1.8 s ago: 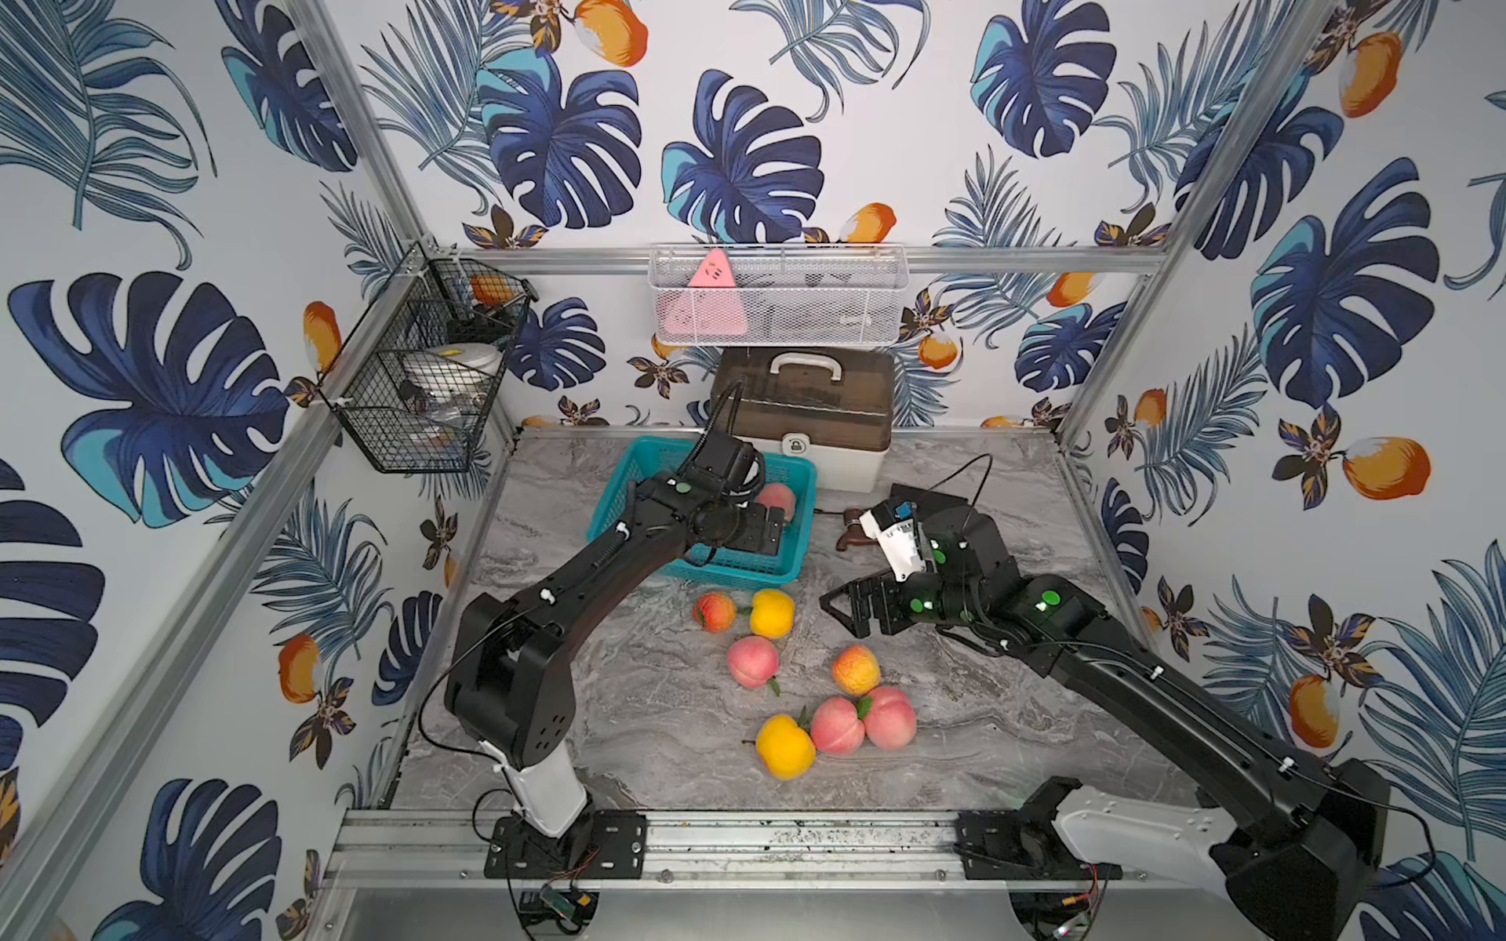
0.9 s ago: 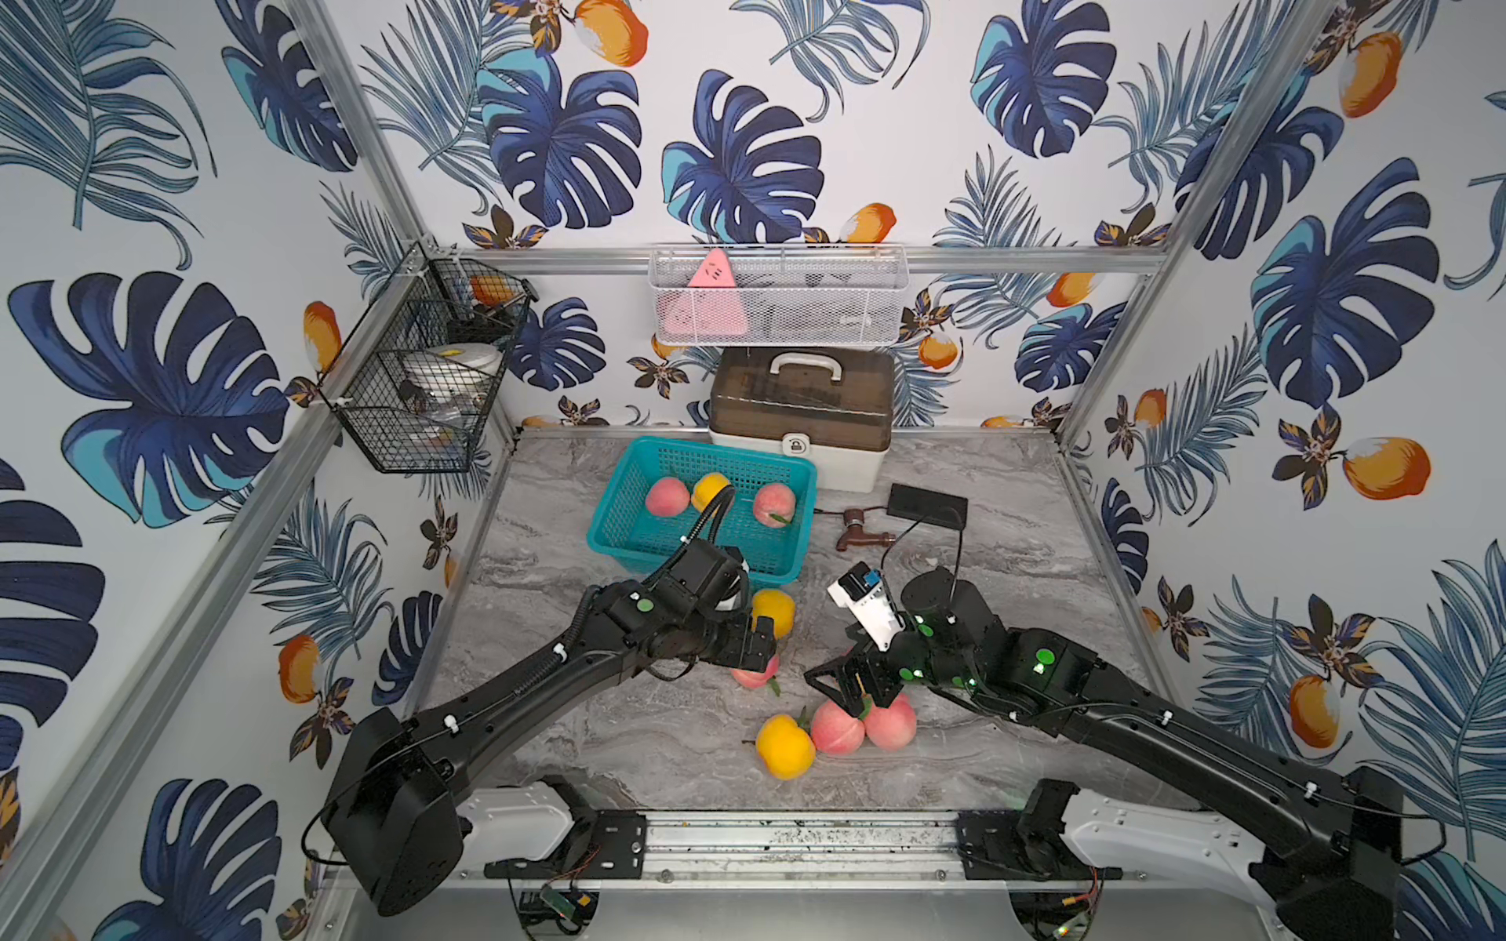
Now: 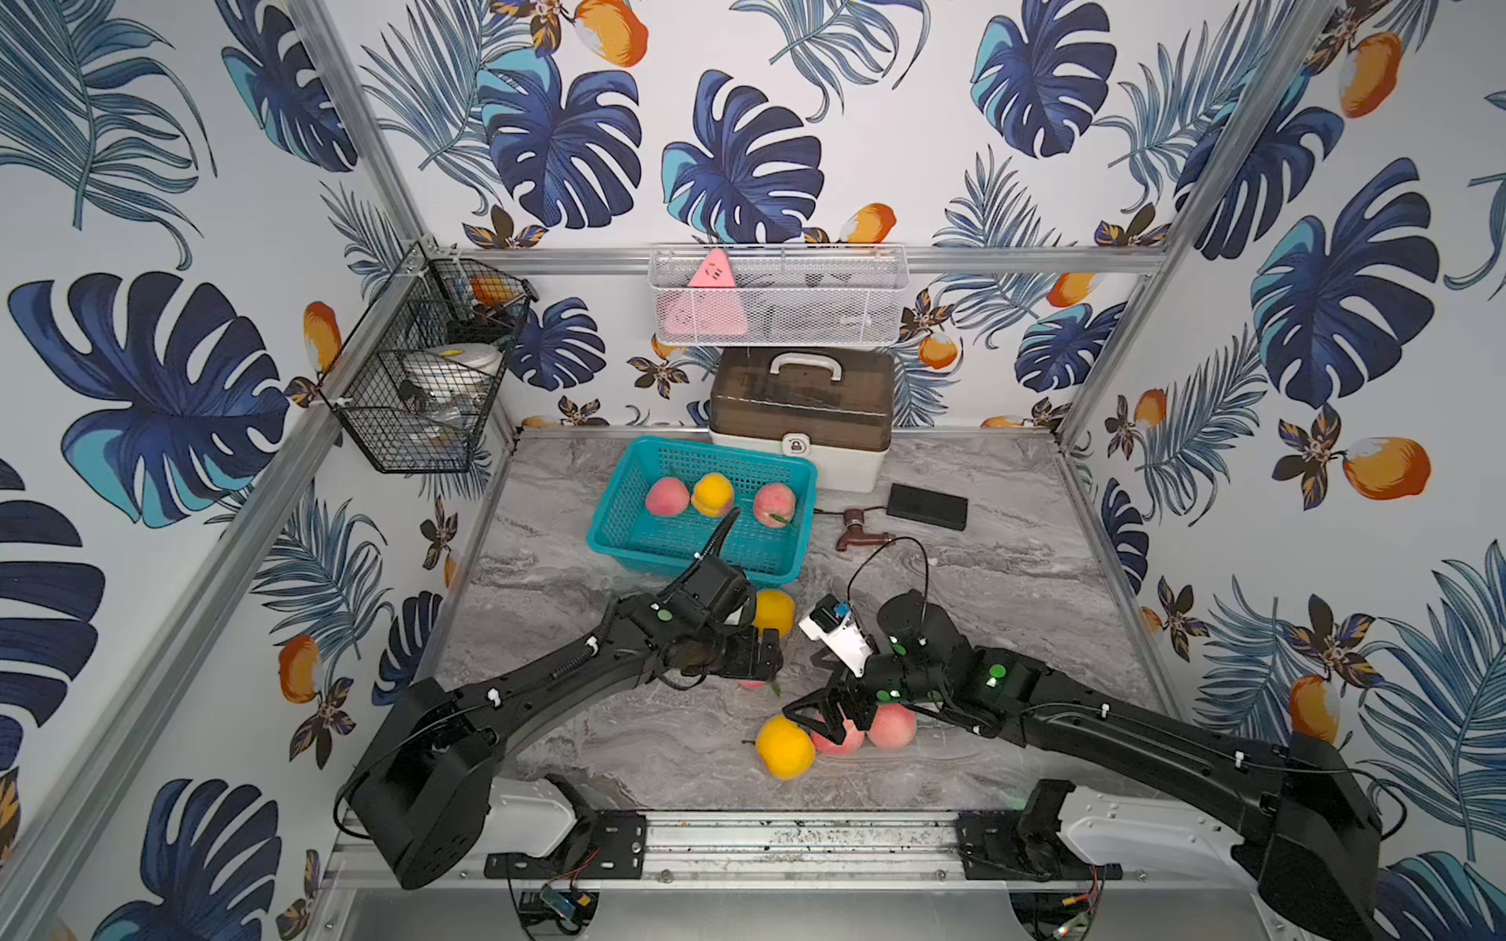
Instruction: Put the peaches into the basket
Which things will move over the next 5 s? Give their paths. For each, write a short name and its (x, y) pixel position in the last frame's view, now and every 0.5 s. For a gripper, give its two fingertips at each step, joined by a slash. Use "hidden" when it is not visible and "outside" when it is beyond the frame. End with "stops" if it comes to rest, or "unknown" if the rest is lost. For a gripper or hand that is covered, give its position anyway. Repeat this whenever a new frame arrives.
pink peach: (753, 661) (753, 661) (753, 662) (752, 661) (741, 630) (726, 582) (710, 534) hidden hidden hidden (665, 524)
robot's left gripper: (725, 662)/(782, 664) (724, 666)/(780, 667) (725, 665)/(780, 666) (733, 662)/(776, 664) (731, 642)/(776, 647) (728, 590)/(773, 594) (694, 532)/(738, 531) (677, 504)/(720, 504) (660, 508)/(702, 512) (652, 515)/(693, 521) (643, 520)/(684, 526)
robot's right gripper: (785, 712)/(811, 663) (780, 714)/(805, 665) (778, 712)/(803, 663) (780, 710)/(806, 661) (781, 695)/(810, 649) (781, 661)/(812, 616) (788, 622)/(821, 587) (782, 596)/(816, 565) stops

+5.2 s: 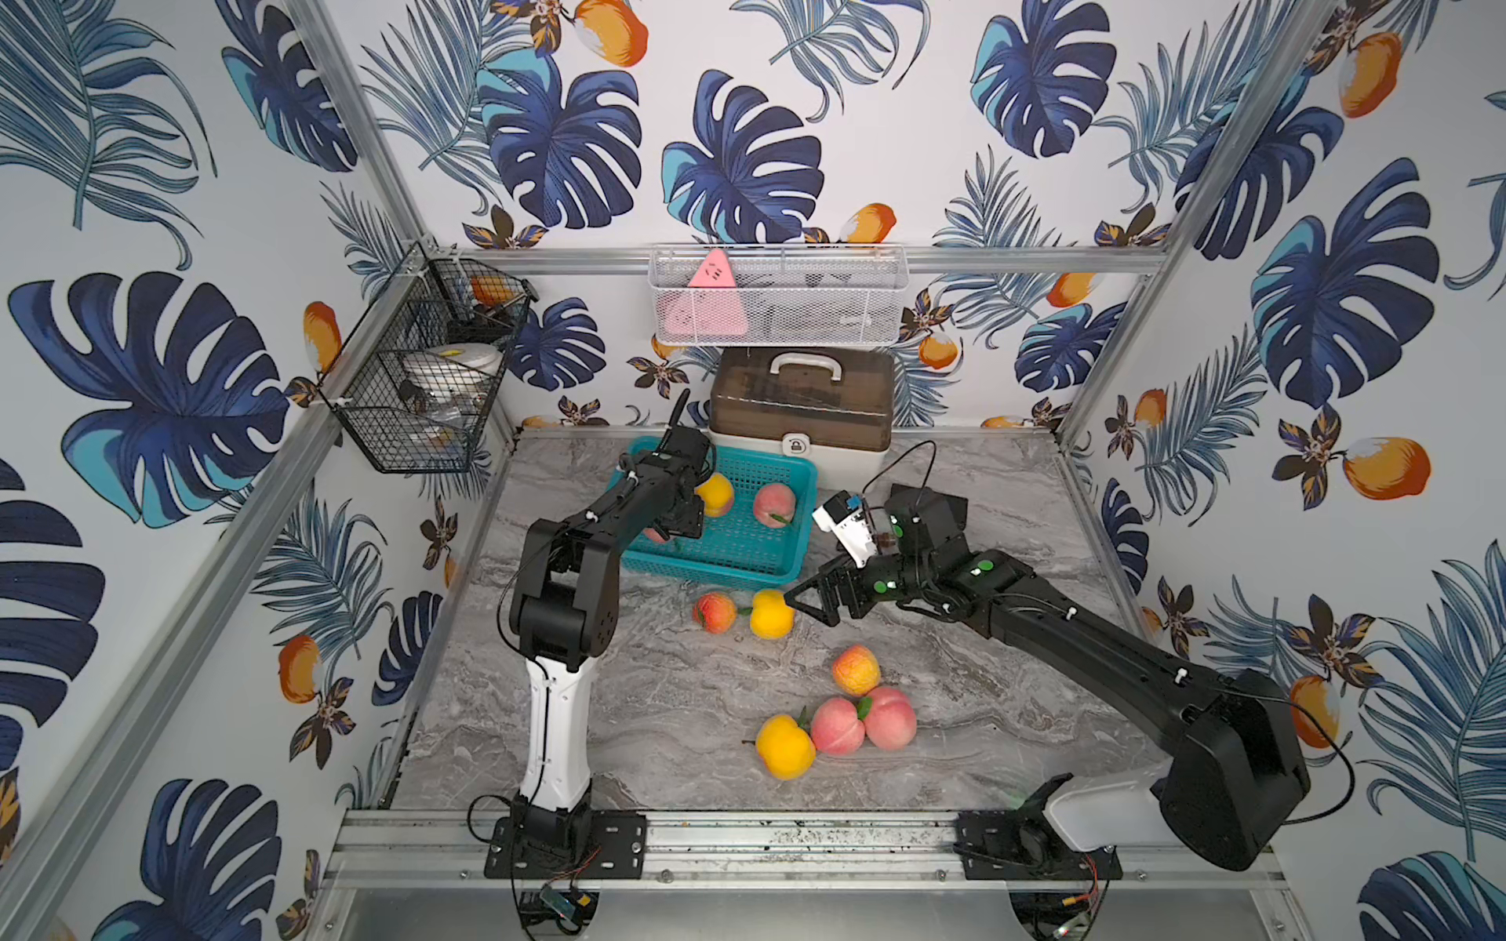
robot's left gripper: (643, 522)/(683, 527) (644, 527)/(685, 533) (643, 529)/(687, 535) (641, 526)/(694, 532) (642, 516)/(697, 520) (665, 541)/(723, 547) (680, 584)/(740, 594) (680, 646)/(739, 653) (683, 697)/(739, 692) (690, 717)/(742, 701) (691, 722)/(742, 703)
robot's right gripper: (786, 598)/(819, 572) (791, 595)/(823, 570) (794, 587)/(826, 561) (809, 579)/(850, 555) (829, 579)/(876, 557) (837, 608)/(886, 580) (823, 715)/(867, 666) (782, 768)/(816, 704) (762, 779)/(795, 715) stops

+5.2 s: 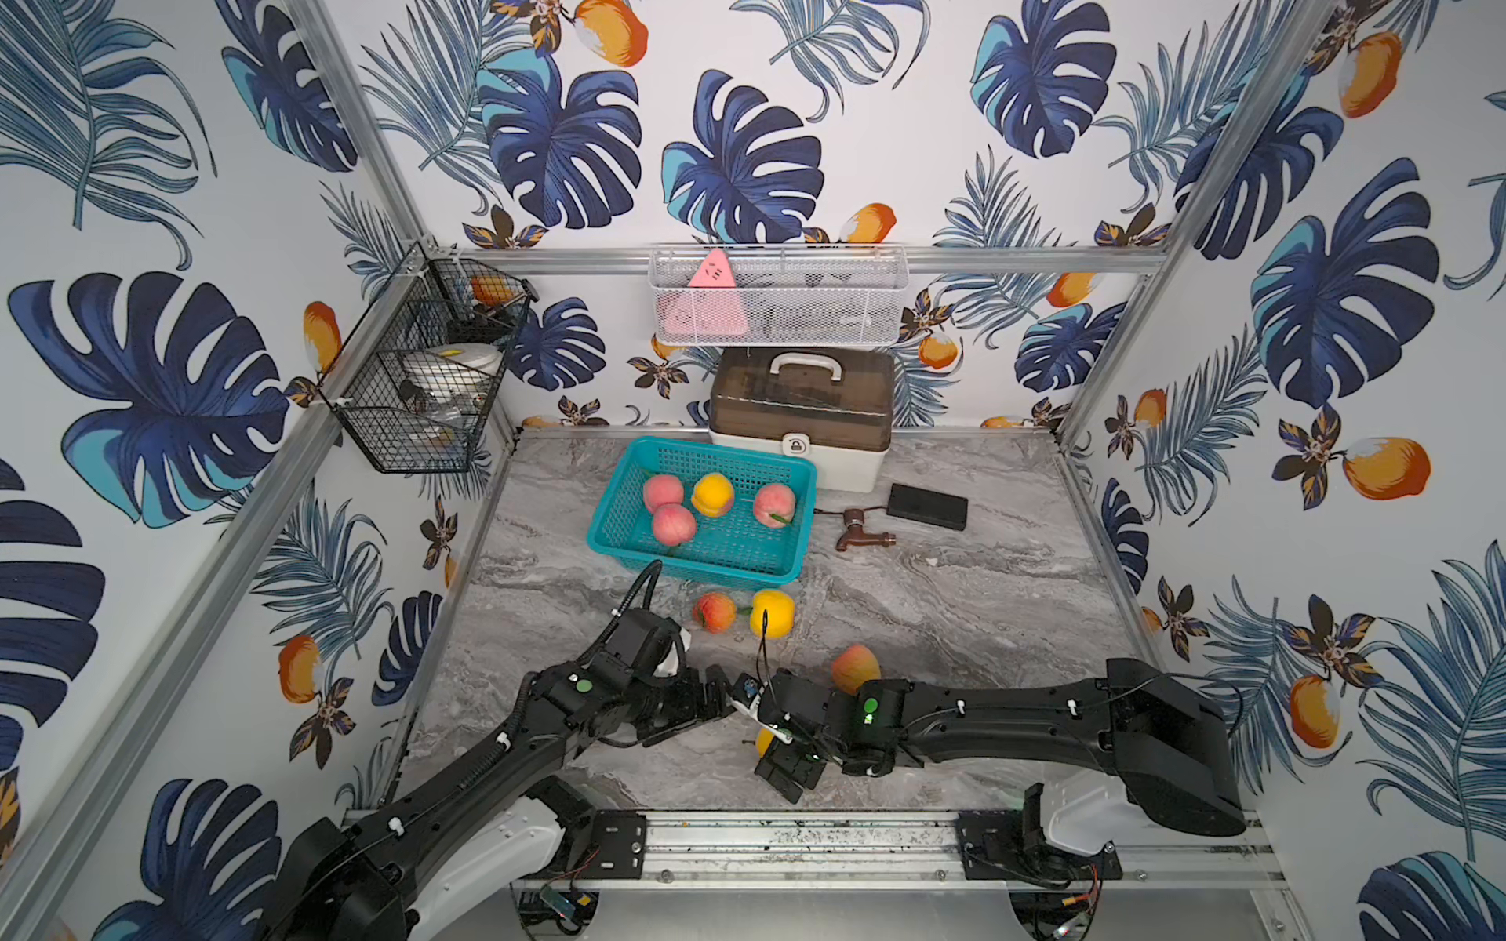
yellow peach: (786, 748) (788, 746) (796, 727) (801, 698) (800, 675) (798, 654) (798, 652) (794, 639) (775, 587) (770, 531) (763, 511)
robot's left gripper: (692, 724)/(742, 705) (692, 722)/(742, 702) (697, 716)/(746, 695) (714, 679)/(763, 665) (744, 666)/(788, 659) (772, 673)/(813, 668) (783, 671)/(817, 667) (783, 661)/(816, 658) (763, 603)/(800, 599) (753, 529)/(794, 528) (745, 503)/(786, 506)
robot's right gripper: (762, 774)/(793, 715) (770, 774)/(799, 718) (772, 759)/(796, 713) (790, 716)/(815, 680) (782, 704)/(805, 663) (773, 686)/(795, 643) (772, 684)/(794, 641) (774, 676)/(801, 629) (791, 625)/(829, 585) (806, 565)/(848, 539) (820, 552)/(863, 533)

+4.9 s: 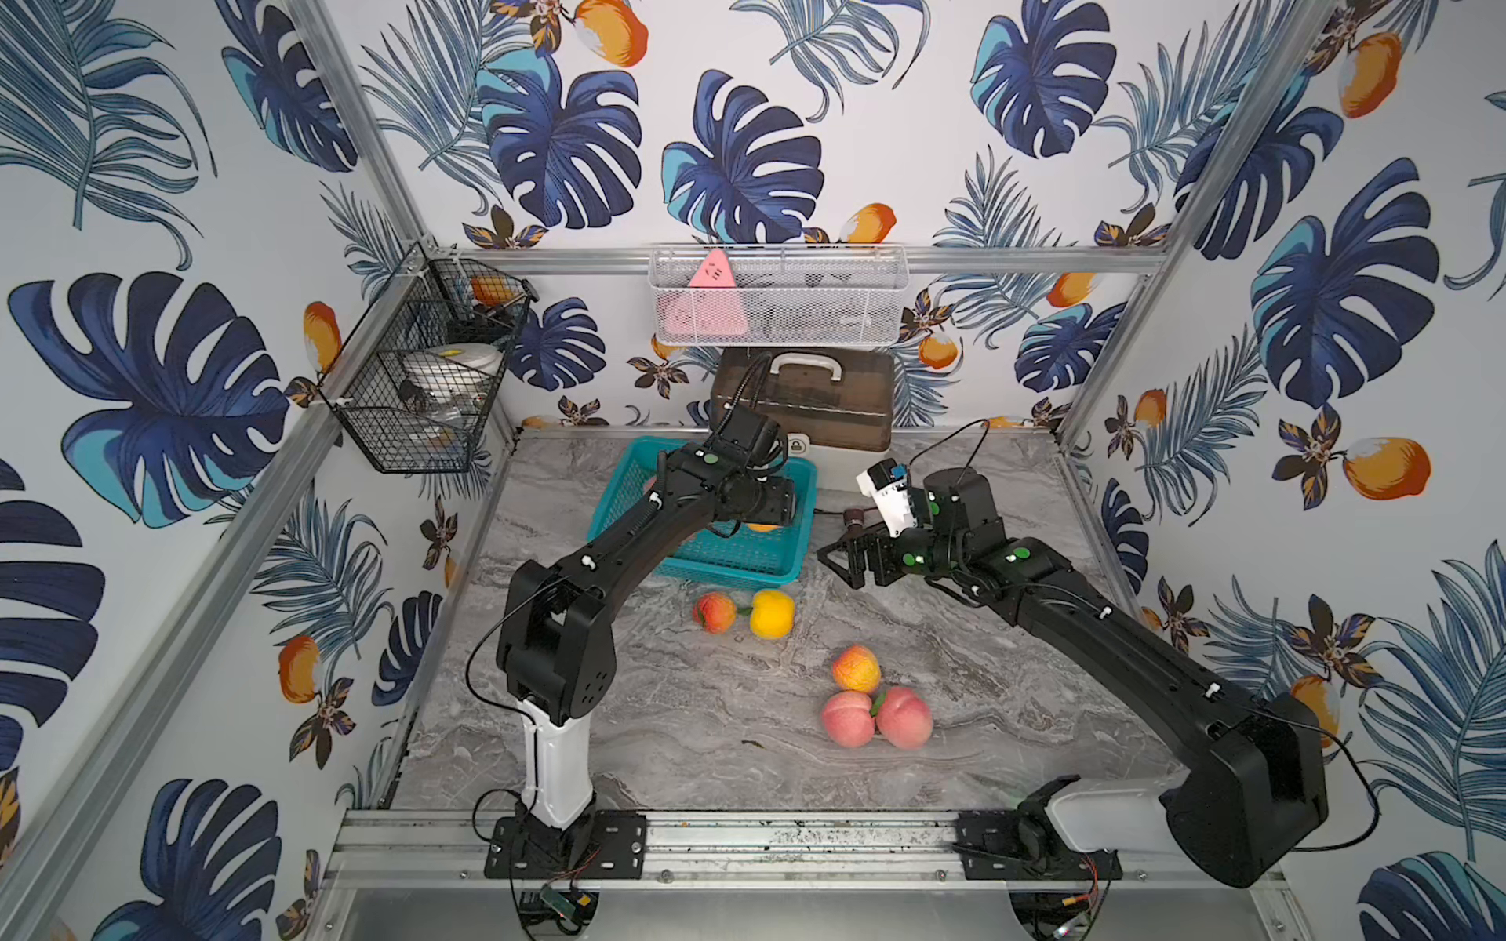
yellow peach: (765, 510) (751, 513) (744, 518) (740, 525) (737, 534) (737, 539) (737, 539) (737, 543) (751, 551) stops
robot's left gripper: (746, 506)/(787, 508) (732, 505)/(771, 510) (719, 513)/(757, 518) (718, 520)/(756, 526) (715, 531)/(753, 537) (716, 534)/(753, 541) (713, 529)/(755, 536) (710, 512)/(757, 519) (703, 515)/(753, 523) (717, 558)/(770, 571) (721, 617)/(775, 635)
robot's right gripper: (819, 554)/(861, 535) (824, 556)/(869, 538) (821, 550)/(867, 532) (820, 551)/(865, 534) (820, 552)/(864, 534) (822, 550)/(867, 531) (826, 549)/(871, 530) (836, 561)/(883, 544) (857, 578)/(908, 565) (853, 649)/(908, 637) (866, 693)/(926, 690)

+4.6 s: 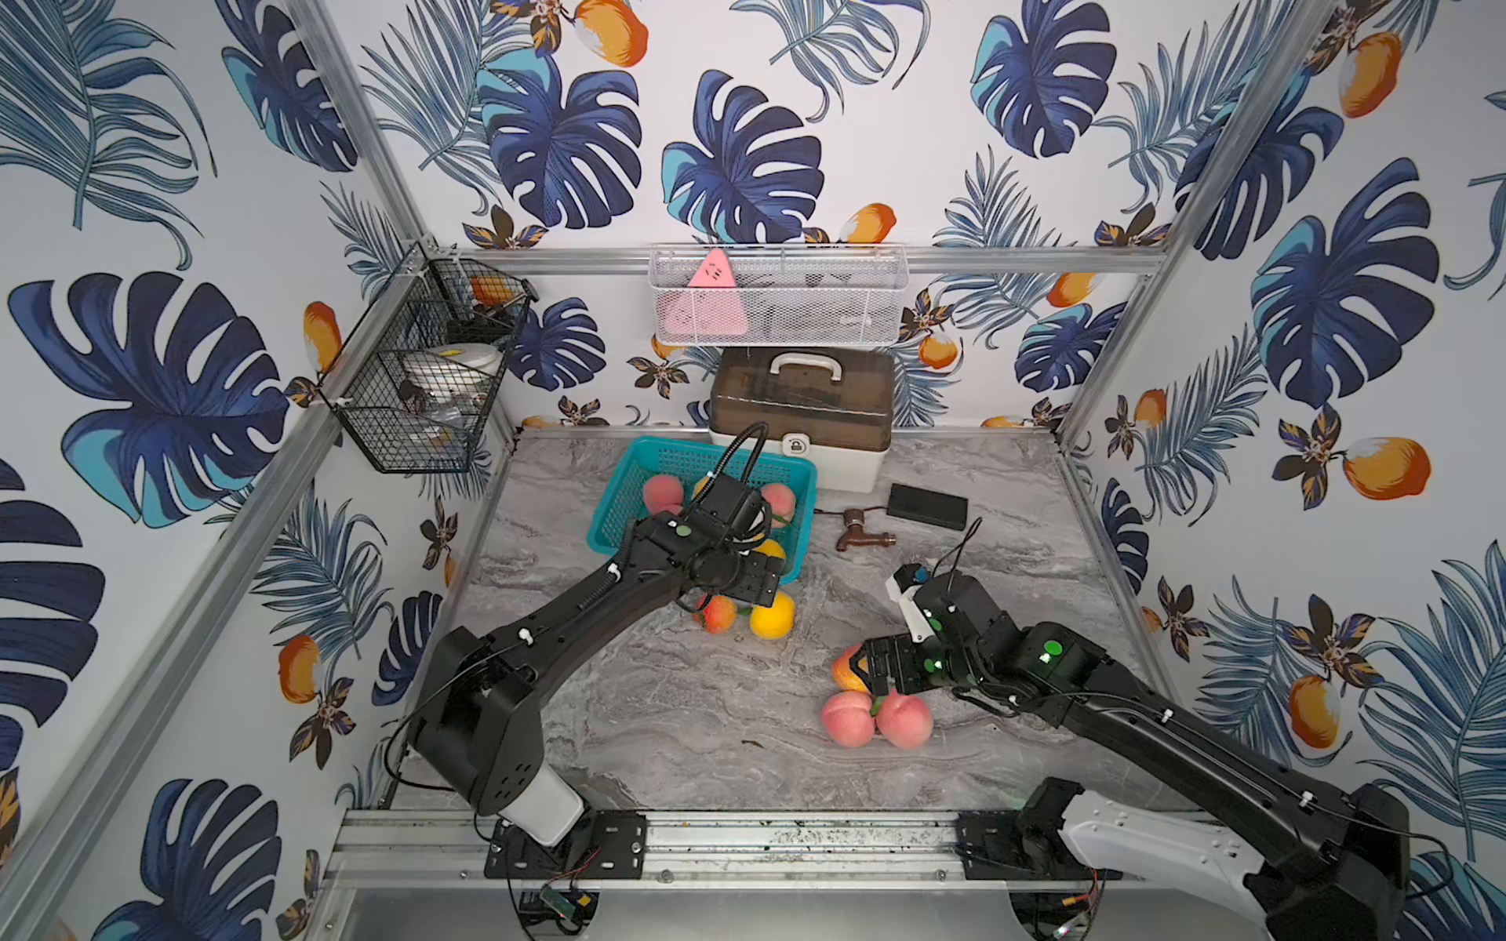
pink peach with leaf: (904, 718) (904, 718) (904, 718) (901, 715) (895, 703) (895, 678) (868, 641) (833, 613) (826, 608) stops
robot's left gripper: (720, 571)/(773, 585) (721, 625)/(774, 644) (736, 642)/(787, 659) (745, 640)/(796, 655) (747, 636)/(798, 651) (755, 626)/(805, 640) (773, 611)/(822, 622) (782, 612)/(831, 620) (795, 614)/(841, 617) stops
robot's right gripper: (852, 663)/(908, 653) (869, 698)/(929, 696) (879, 714)/(940, 718) (880, 720)/(934, 723) (878, 716)/(922, 718) (880, 686)/(925, 684) (851, 653)/(891, 639) (815, 629)/(851, 606) stops

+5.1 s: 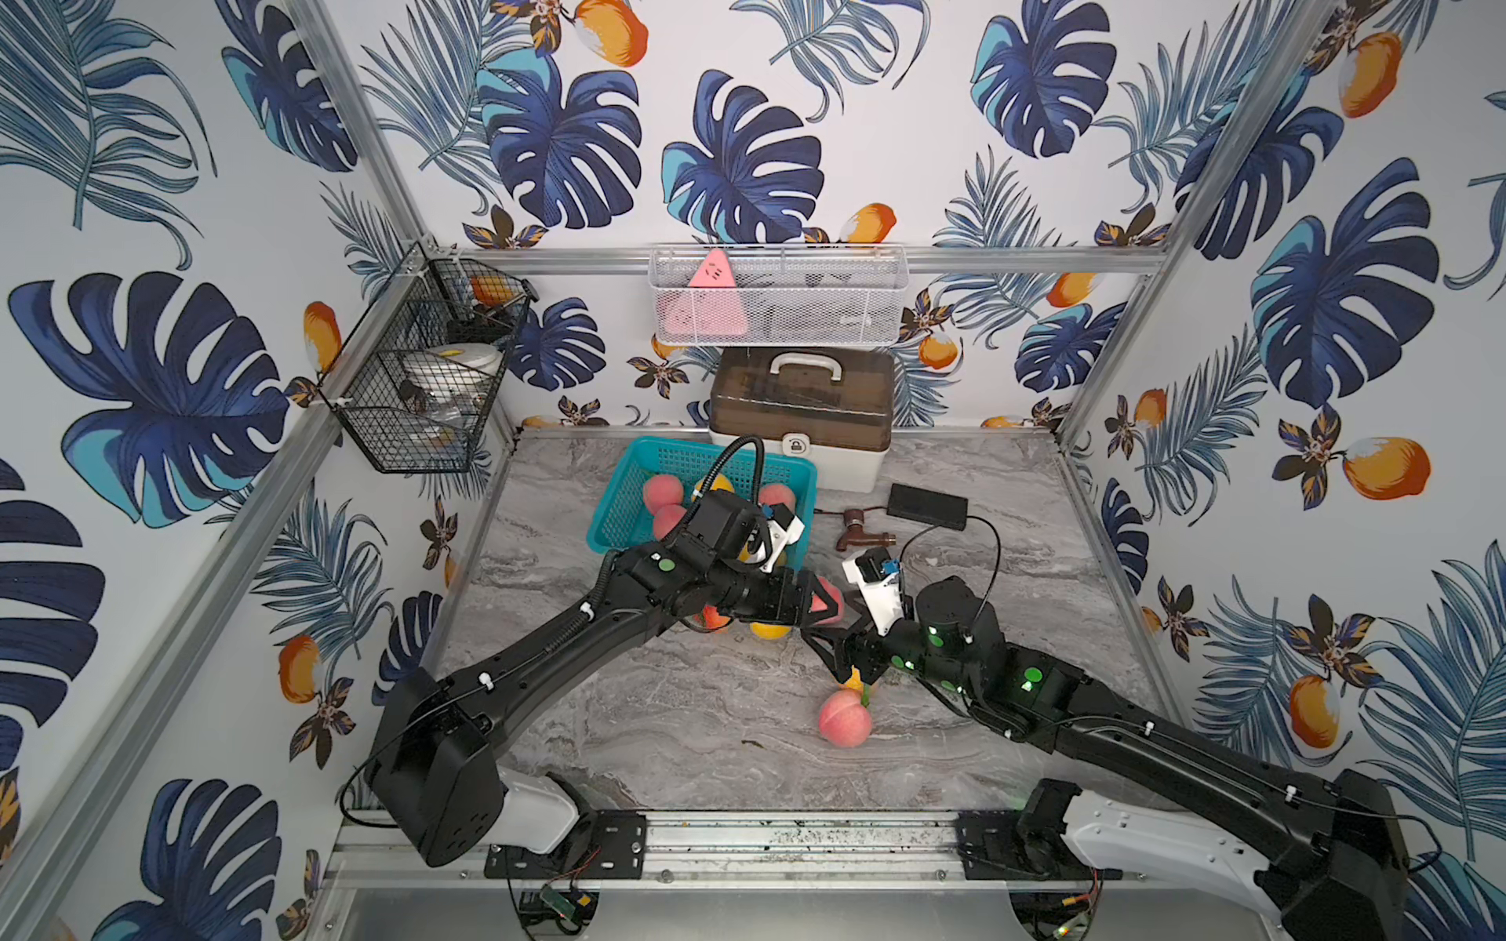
pink peach with leaf: (817, 602) (788, 567) (760, 532) (746, 512) (736, 520) (731, 523) (724, 534) stops
robot's left gripper: (796, 608)/(835, 610) (771, 579)/(811, 579) (739, 537)/(781, 539) (723, 514)/(768, 519) (709, 518)/(753, 525) (704, 522)/(747, 527) (700, 531)/(743, 535) (695, 536)/(737, 541) (694, 539)/(736, 545) (692, 539)/(739, 544) (690, 523)/(739, 528)
robot's right gripper: (802, 632)/(842, 598) (805, 612)/(853, 581) (814, 563)/(867, 543) (811, 546)/(867, 524) (801, 544)/(853, 521) (805, 553)/(854, 531) (807, 548)/(856, 527) (808, 548)/(857, 527) (808, 548)/(857, 528) (816, 542)/(865, 524) (819, 540)/(869, 522)

